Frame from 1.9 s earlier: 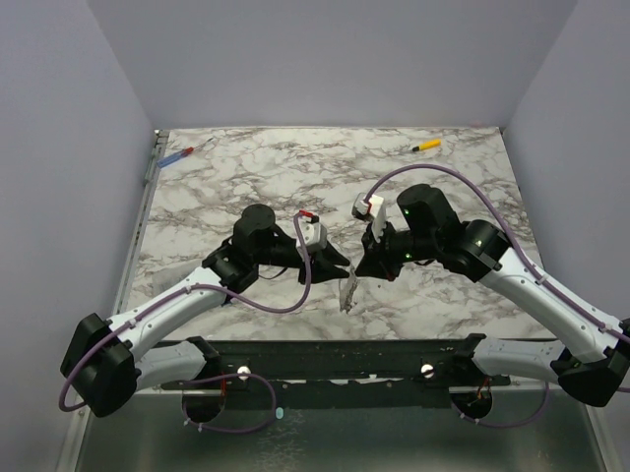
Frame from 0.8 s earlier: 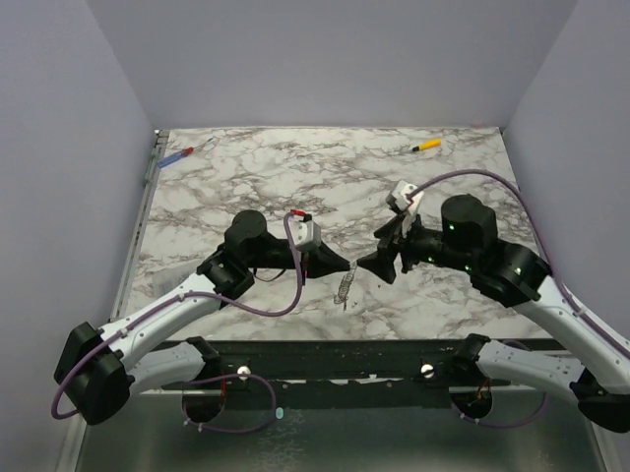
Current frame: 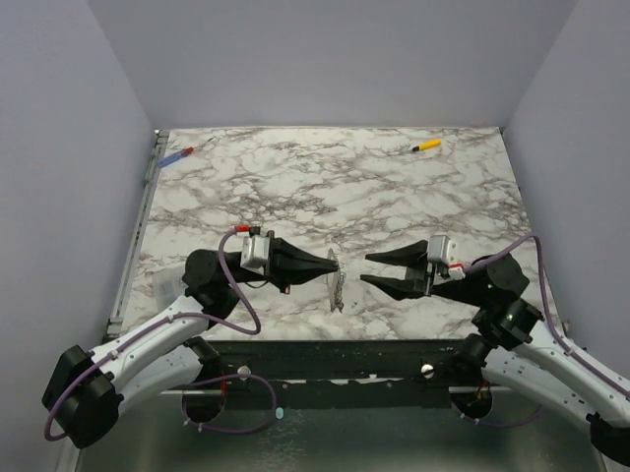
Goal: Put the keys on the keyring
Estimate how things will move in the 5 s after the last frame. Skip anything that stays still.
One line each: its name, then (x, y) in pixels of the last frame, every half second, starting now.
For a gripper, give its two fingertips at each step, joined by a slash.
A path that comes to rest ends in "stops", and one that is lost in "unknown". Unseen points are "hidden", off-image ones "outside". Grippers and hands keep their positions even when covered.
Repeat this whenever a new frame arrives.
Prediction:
metal keyring plate with rings: (336, 281) (335, 281) (338, 279) (337, 279) (338, 280) (334, 295) (367, 289) (391, 284) stops
robot's left gripper: (337, 265)/(337, 265) (336, 263)/(336, 263) (336, 262)/(336, 262) (335, 262)/(335, 262) (335, 261)/(335, 261) (334, 255)/(334, 262) (329, 242)/(332, 260) (330, 228)/(338, 239) (368, 224)/(379, 227) (373, 237)/(395, 240) (377, 243)/(394, 242)
robot's right gripper: (361, 274)/(364, 256) (350, 271)/(350, 263) (345, 271)/(345, 263) (341, 268)/(341, 261) (338, 266)/(338, 261) (340, 261)/(340, 261) (347, 248)/(347, 248) (374, 221)/(394, 219) (429, 215)/(453, 224) (437, 219)/(466, 234) (467, 216)/(492, 237)

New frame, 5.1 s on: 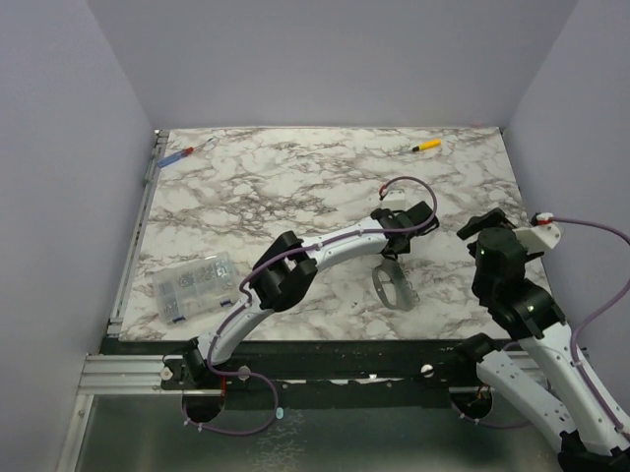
robot's left gripper: (379, 246)/(394, 246) (384, 250)/(394, 249) (386, 250)/(387, 250) (382, 252)/(382, 252) (378, 243)/(378, 243) (361, 240)/(378, 247) (369, 242)/(375, 258) (375, 243)/(370, 258) (383, 247)/(378, 257) stops
robot's right gripper: (475, 217)/(499, 240) (476, 220)/(500, 243) (474, 220)/(498, 242) (473, 219)/(497, 241) (470, 219)/(494, 241) (467, 219)/(491, 239) (460, 219)/(486, 238) (464, 219)/(490, 237) (461, 220)/(487, 236) (459, 219)/(485, 235) (456, 219)/(482, 235)

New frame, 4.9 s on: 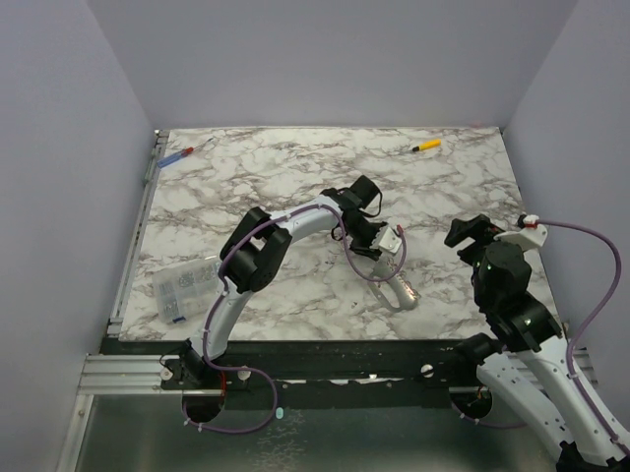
metal keyring plate with rings: (393, 287) (393, 287) (393, 287) (393, 288) (388, 282) (378, 267) (354, 240) (339, 221) (336, 223) (335, 227) (335, 233)
robot's left gripper: (383, 251)/(378, 259) (386, 248)/(381, 258) (383, 255)/(380, 261) (381, 259)/(381, 259) (376, 254)/(376, 254) (370, 240)/(370, 240) (359, 227)/(359, 227) (345, 210)/(345, 210) (339, 200)/(339, 200) (335, 202)/(335, 202) (333, 210)/(333, 210)
robot's right gripper: (457, 219)/(483, 235) (455, 219)/(481, 235) (454, 219)/(480, 235) (453, 218)/(480, 234) (452, 219)/(478, 234) (442, 219)/(468, 231) (421, 218)/(446, 223) (388, 229)/(408, 224) (356, 268)/(364, 252) (328, 274)/(338, 254) (344, 249)/(363, 225)

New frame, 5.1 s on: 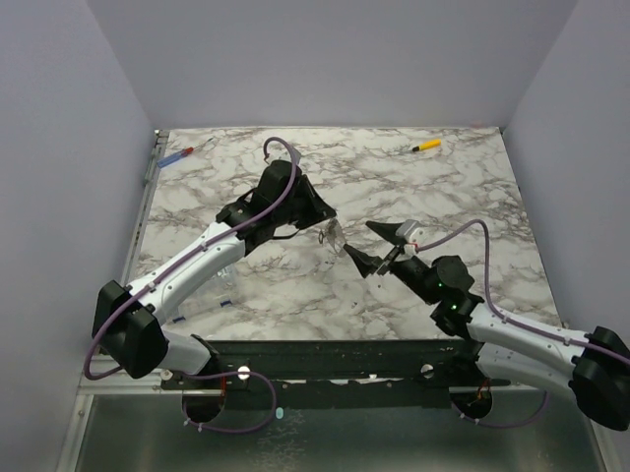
metal keyring plate with rings: (335, 235) (340, 234) (338, 234) (337, 234) (339, 236) (346, 242) (359, 258) (368, 273) (372, 280) stops
robot's left gripper: (334, 212)/(334, 212) (335, 211)/(335, 211) (335, 212)/(335, 212) (336, 211)/(336, 211) (335, 211)/(335, 211) (322, 211)/(337, 206) (301, 204)/(318, 215) (346, 249)/(346, 262) (360, 248)/(360, 259) stops
robot's right gripper: (344, 244)/(365, 222) (339, 236)/(358, 219) (337, 225)/(351, 214) (335, 219)/(346, 211) (339, 214)/(339, 214) (343, 218)/(343, 218) (353, 233)/(353, 233) (359, 250)/(359, 250) (361, 254)/(361, 254) stops

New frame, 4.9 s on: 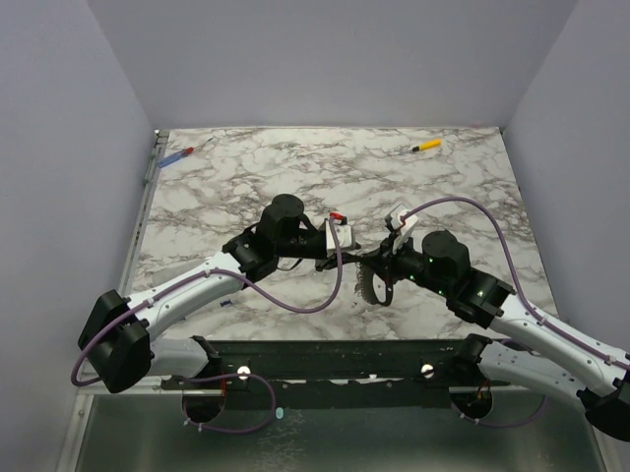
metal keyring plate with rings: (374, 281) (375, 282) (375, 281) (371, 285) (370, 286) (375, 271) (385, 266) stops
robot's left gripper: (361, 248)/(362, 258) (362, 254)/(362, 254) (363, 253)/(363, 253) (356, 257)/(356, 257) (350, 265)/(350, 265) (342, 246)/(343, 275) (348, 233)/(352, 253) (357, 243)/(359, 260) (361, 249)/(362, 261) (363, 254)/(364, 259) (363, 260)/(363, 260)
robot's right gripper: (362, 257)/(362, 257) (363, 258)/(363, 258) (364, 256)/(364, 256) (359, 258)/(359, 258) (355, 262)/(356, 261) (359, 249)/(359, 249) (370, 245)/(370, 245) (367, 254)/(367, 254) stops

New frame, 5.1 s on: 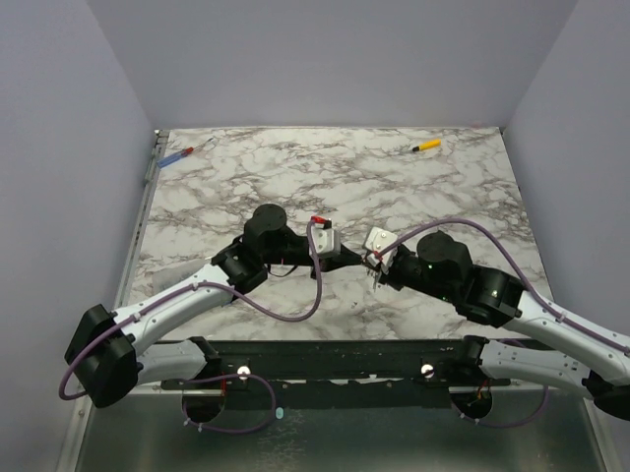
metal keyring plate with rings: (382, 270) (374, 283) (337, 288) (334, 292) (338, 290) (339, 290) (339, 292) (339, 294) (347, 290) (343, 287) (343, 292)
robot's left gripper: (362, 260)/(362, 260) (352, 270)/(352, 270) (346, 280)/(346, 280) (343, 275)/(343, 275) (346, 266)/(346, 266) (348, 274)/(348, 274) (347, 279)/(347, 279) stops
robot's right gripper: (365, 257)/(366, 257) (356, 268)/(357, 266) (355, 277)/(365, 256) (359, 260)/(378, 237) (365, 272)/(380, 249) (349, 293)/(355, 270) (348, 287)/(350, 274) (347, 284)/(348, 277) (350, 282)/(352, 274) (347, 282)/(348, 274) (346, 279)/(347, 274)

